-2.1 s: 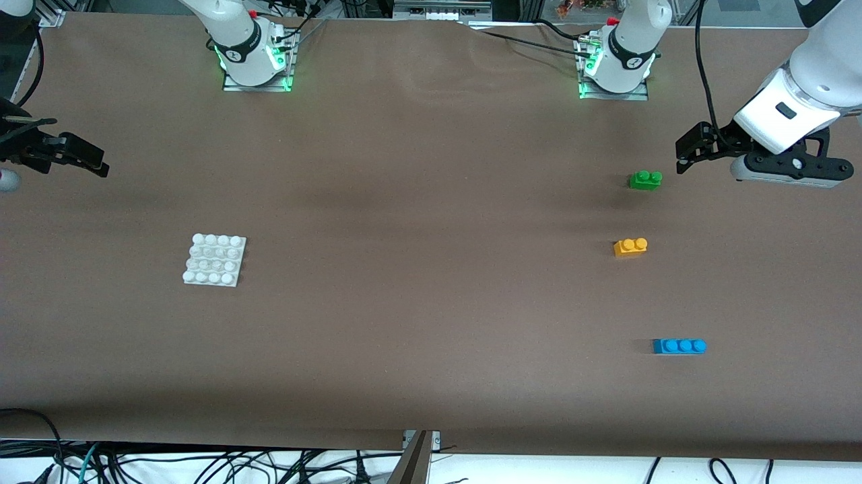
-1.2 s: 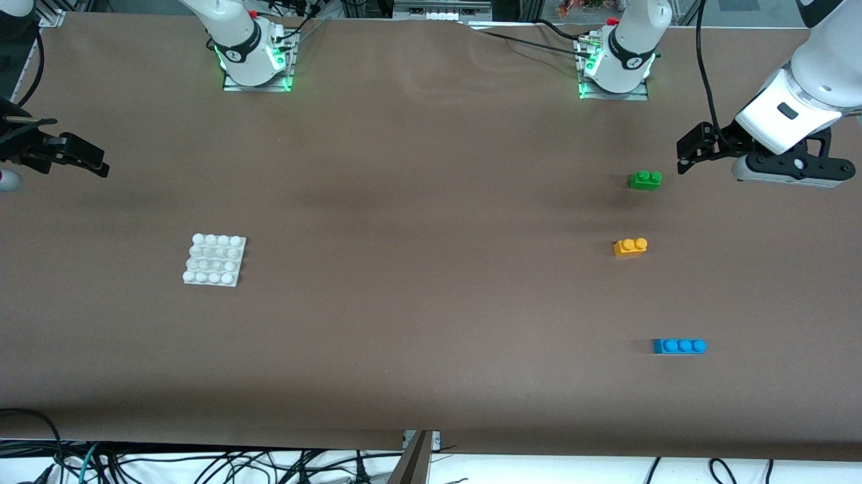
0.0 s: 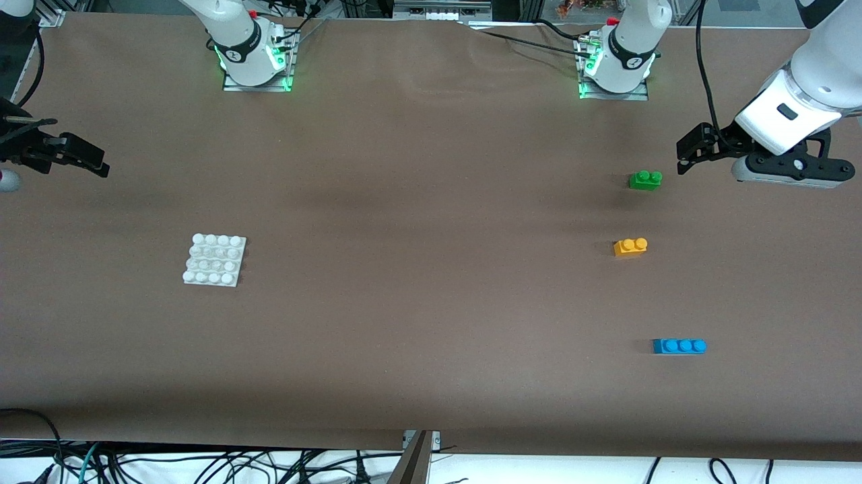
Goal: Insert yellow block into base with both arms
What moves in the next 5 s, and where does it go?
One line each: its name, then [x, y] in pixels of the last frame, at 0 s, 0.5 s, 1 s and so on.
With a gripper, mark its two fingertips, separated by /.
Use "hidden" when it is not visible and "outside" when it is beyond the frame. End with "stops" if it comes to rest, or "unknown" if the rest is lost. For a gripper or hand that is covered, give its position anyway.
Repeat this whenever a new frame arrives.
robot's right gripper: [51, 169]/[104, 172] [51, 169]/[104, 172] [51, 169]/[104, 172] [51, 169]/[104, 172] [67, 179]/[118, 183] [89, 209]/[130, 216] [134, 257]/[167, 264] [159, 267]/[190, 274] [168, 259]/[198, 266] [177, 253]/[206, 260] [180, 251]/[209, 258]

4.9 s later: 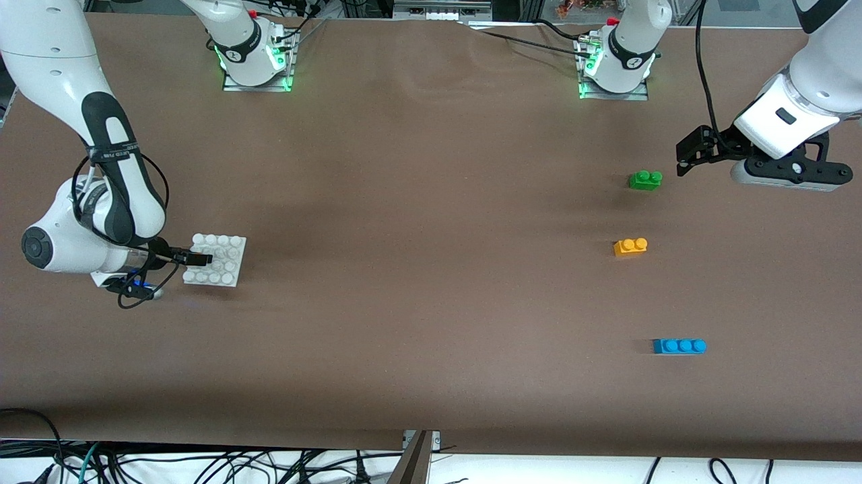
white studded base: [215, 259] [215, 259] [215, 259] [215, 259] [226, 260] [242, 262] [260, 266] [281, 267] [304, 268] [329, 265] [359, 262]
robot's right gripper: [179, 252]/[208, 258] [181, 251]/[210, 257] [185, 251]/[209, 256] [189, 251]/[211, 256] [200, 252]/[223, 256] [217, 254]/[239, 259] [233, 258]/[255, 263] [255, 260]/[278, 265] [280, 259]/[304, 264] [302, 259]/[328, 263] [332, 255]/[359, 259]

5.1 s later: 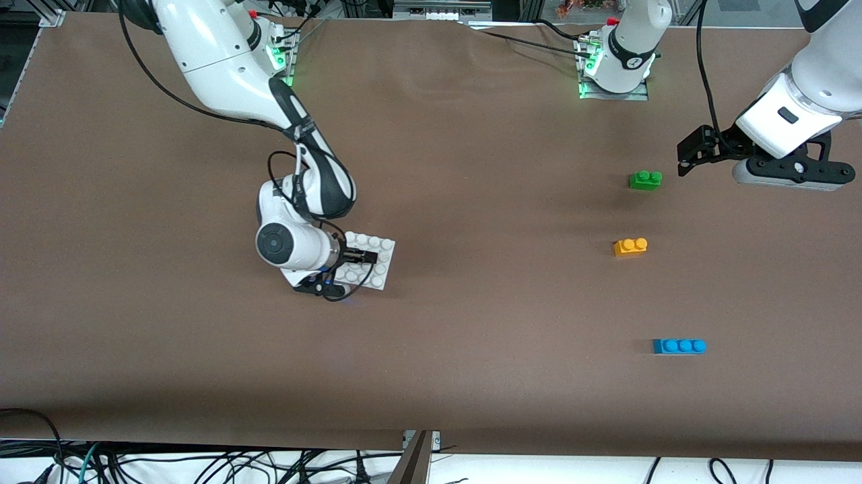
white studded base: [365, 261] [387, 257] [413, 253] [430, 248] [443, 244] [455, 239] [465, 235] [472, 231] stops
robot's right gripper: [338, 255]/[365, 258] [359, 251]/[386, 254] [384, 246]/[412, 250] [403, 241]/[432, 243] [415, 242]/[445, 242] [428, 238]/[458, 236] [435, 236]/[466, 232] [445, 235]/[475, 229] [448, 241]/[479, 233] [436, 251]/[471, 244] [379, 260]/[417, 257]

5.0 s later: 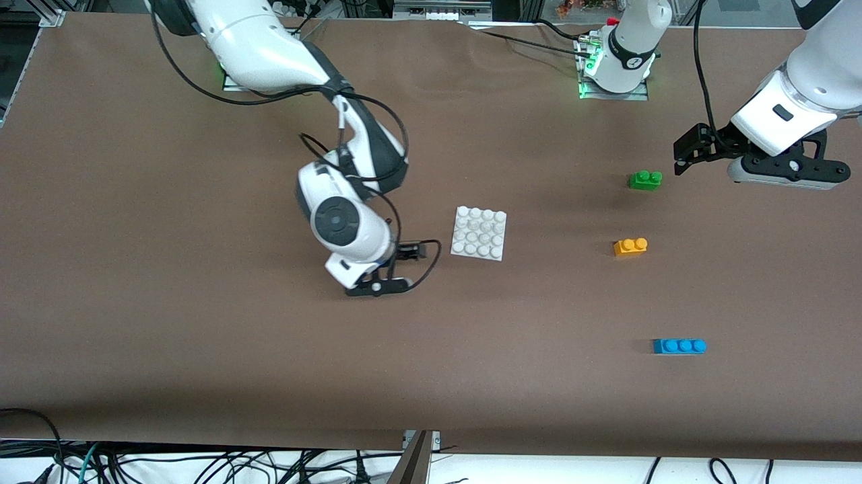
robot's left gripper: [678, 170]/[732, 176] [677, 170]/[731, 176] [678, 170]/[732, 176] [680, 171]/[733, 176] [678, 171]/[731, 177] [665, 185]/[715, 190] [649, 202]/[694, 206] [630, 224]/[669, 227] [619, 238]/[655, 240] [620, 244]/[655, 245] [618, 245]/[652, 246]
robot's right gripper: [377, 260]/[415, 257] [305, 272]/[345, 275] [217, 280]/[259, 287] [80, 225]/[130, 234] [43, 160]/[97, 168] [47, 172]/[100, 177] [56, 173]/[108, 178] [61, 171]/[112, 175] stops

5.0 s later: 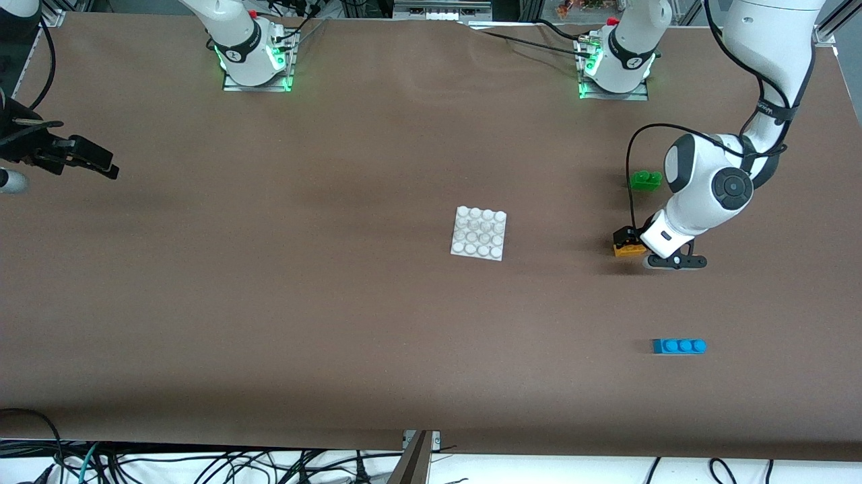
yellow block: [630, 247] [630, 247] [630, 247] [630, 247] [629, 249] [556, 239] hidden hidden hidden hidden hidden
robot's left gripper: [618, 245]/[652, 246] [620, 246]/[649, 247] [619, 246]/[648, 246] [621, 247]/[644, 247] [623, 248]/[646, 249] [554, 235]/[579, 240] [474, 218]/[498, 222] stops

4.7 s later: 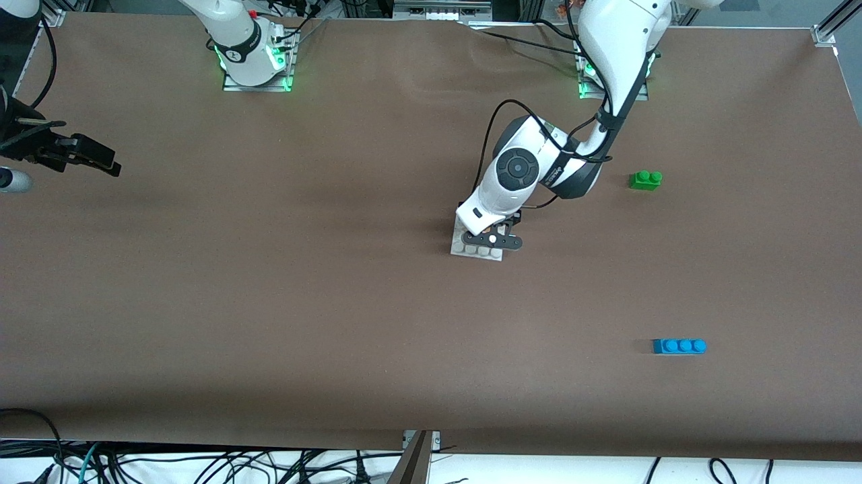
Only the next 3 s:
robot's left gripper: [470, 220]/[493, 223] [470, 220]/[493, 223] [470, 220]/[493, 222] [470, 222]/[500, 225] [498, 217]/[537, 219] [598, 185]/[645, 190] [661, 152]/[712, 157]

